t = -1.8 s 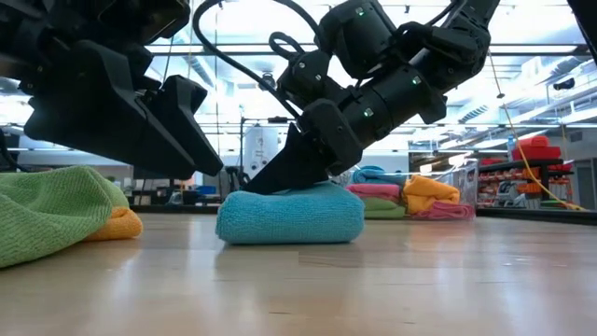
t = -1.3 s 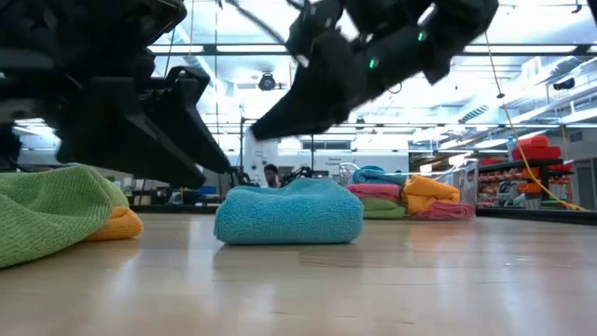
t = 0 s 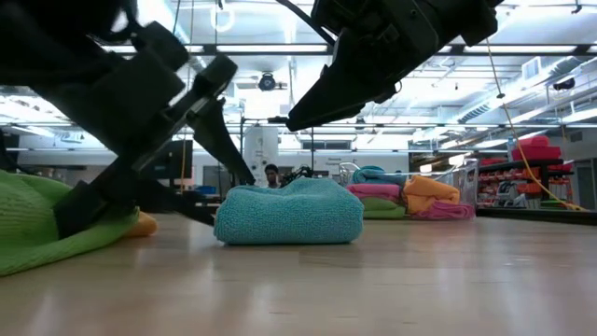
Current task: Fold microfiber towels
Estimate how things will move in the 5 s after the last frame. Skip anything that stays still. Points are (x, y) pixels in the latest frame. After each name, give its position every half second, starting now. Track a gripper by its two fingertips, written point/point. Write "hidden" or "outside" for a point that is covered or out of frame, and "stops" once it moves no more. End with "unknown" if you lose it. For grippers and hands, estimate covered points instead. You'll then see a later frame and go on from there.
blue microfiber towel: (289, 214) (290, 214) (285, 210) (286, 207) (292, 198) (298, 187) (307, 178) (346, 140) (393, 87) (419, 105) (421, 136)
robot's left gripper: (254, 187)/(223, 229) (257, 220)/(228, 249) (241, 239)/(238, 242) (239, 228)/(237, 229) (245, 220)/(244, 220) (267, 195)/(265, 195) (269, 185)/(264, 184) (260, 158)/(245, 152) (251, 165)/(237, 161) (255, 161)/(243, 157) (257, 158)/(246, 155)
robot's right gripper: (294, 117)/(291, 125) (296, 113)/(292, 123) (316, 80)/(308, 92) (328, 123)/(315, 116) (303, 196)/(283, 154) (298, 223)/(285, 177) (301, 218)/(295, 195) (340, 165)/(337, 159) (384, 101)/(382, 98) (414, 120)/(414, 118) (425, 149)/(425, 145)

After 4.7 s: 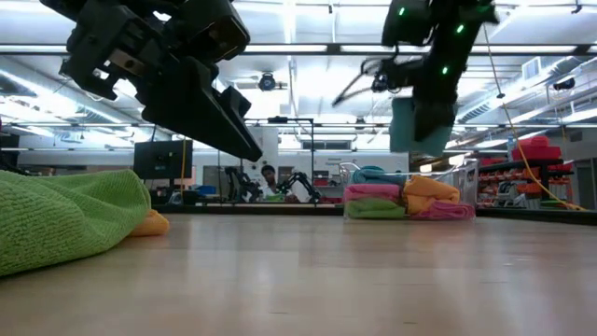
blue microfiber towel: (422, 126) (421, 142) (420, 153) (422, 162) (424, 166) (424, 168) (427, 167) (429, 167) (430, 170) (430, 173) (430, 175)
robot's left gripper: (257, 158)/(246, 155) (257, 158)/(245, 155) (257, 158)/(246, 156) (257, 158)/(245, 156) (256, 158)/(245, 156) (254, 161)/(243, 159) (254, 162)/(242, 160) (253, 162)/(242, 160) (249, 167)/(237, 166) (248, 168)/(237, 165) (244, 166)/(232, 163)
robot's right gripper: (419, 138)/(419, 135) (422, 151)/(422, 147) (422, 162)/(421, 158) (429, 177)/(428, 173) (419, 176)/(416, 169) (425, 182)/(421, 174) (433, 176)/(428, 171) (436, 177)/(432, 171) (433, 153)/(430, 150) (429, 160)/(431, 158) (423, 157)/(425, 159)

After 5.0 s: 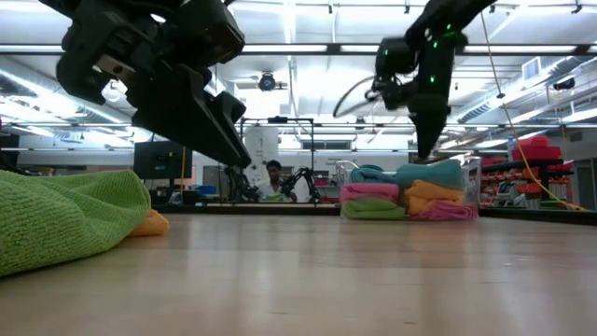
green microfiber towel: (63, 217) (63, 217) (63, 217) (75, 214) (105, 204) (129, 203) (133, 231) (143, 235) (152, 238) stops
robot's left gripper: (244, 166)/(232, 163) (172, 147)/(150, 140) (152, 171)/(128, 167) (139, 180)/(124, 177) (139, 160)/(138, 159) (293, 139)/(293, 138) (315, 190)/(315, 190) (338, 162)/(339, 162) (263, 165)/(246, 165) (216, 178)/(180, 192) (220, 190)/(202, 202)
robot's right gripper: (423, 157)/(425, 159) (377, 115)/(380, 123) (356, 88)/(352, 103) (370, 63)/(365, 86) (372, 48)/(368, 76) (376, 36)/(375, 67) (376, 60)/(382, 92) (414, 85)/(414, 112) (422, 97)/(419, 119) (425, 101)/(421, 121) (424, 101)/(420, 121)

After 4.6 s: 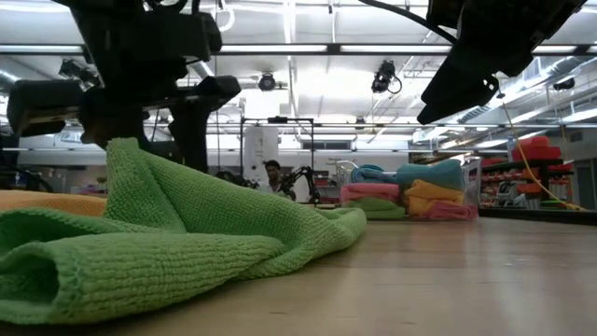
green microfiber towel: (152, 238) (157, 237) (163, 237) (193, 234) (260, 229) (327, 224) (340, 223) (341, 223) (340, 223) (335, 221) (329, 218)
robot's left gripper: (205, 183)/(169, 196) (222, 187)/(215, 192) (264, 138)/(264, 139) (216, 147)/(201, 153) (201, 123)/(173, 127) (227, 130)/(206, 132) (224, 176)/(216, 188) (223, 202)/(218, 214) (226, 204)/(225, 206) (202, 189)/(202, 189) (180, 181)/(179, 182)
robot's right gripper: (426, 102)/(421, 121) (423, 101)/(420, 121) (384, 77)/(379, 104) (330, 150)/(331, 163) (356, 241)/(354, 220) (382, 137)/(382, 131) (410, 101)/(405, 112) (420, 68)/(415, 86) (410, 56)/(408, 80) (351, 172)/(354, 176) (347, 241)/(351, 231)

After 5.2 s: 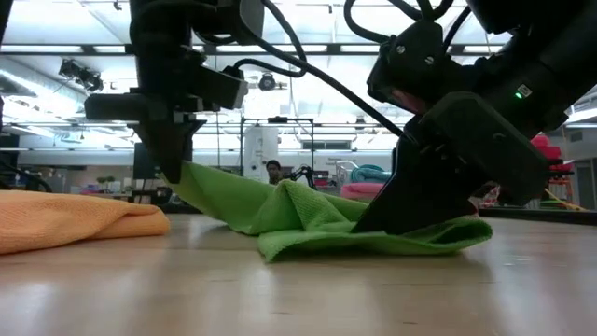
green microfiber towel: (326, 217) (343, 193) (395, 168) (399, 173) (401, 173) (414, 172) (422, 225) (414, 223) (410, 222) (411, 220) (415, 215)
robot's left gripper: (177, 181)/(175, 182) (172, 163)/(168, 164) (183, 122)/(176, 121) (187, 180)/(155, 188) (202, 205)/(173, 221) (186, 224)/(184, 225) (208, 187)/(205, 188) (197, 184)/(193, 186) (197, 185)/(192, 187) (201, 183)/(197, 185) (202, 183)/(198, 184)
robot's right gripper: (356, 242)/(359, 234) (392, 165)/(391, 165) (438, 101)/(435, 104) (451, 113)/(449, 115) (450, 112)/(448, 115) (485, 113)/(479, 119) (574, 122)/(532, 144) outside/(569, 210) outside/(578, 231) (550, 213)/(509, 190) (497, 211)/(472, 196)

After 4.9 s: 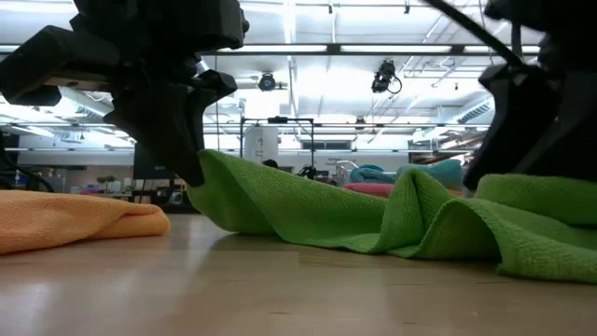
green microfiber towel: (414, 217) (420, 205) (416, 134) (413, 62) (298, 168) (306, 225) (312, 227) (315, 241) stops
robot's left gripper: (201, 184)/(200, 184) (207, 162)/(206, 163) outside outside outside (232, 111)/(230, 109) (242, 151)/(241, 151) (223, 159)/(207, 154) (156, 174)/(101, 177) (153, 189)/(98, 202) (160, 226)/(118, 241)
robot's right gripper: (499, 200)/(469, 182) (490, 173)/(488, 172) outside outside outside (475, 145)/(474, 145) (477, 176)/(470, 170) (508, 182)/(491, 166) (534, 165)/(518, 153) (544, 155)/(531, 148) (536, 151)/(524, 145)

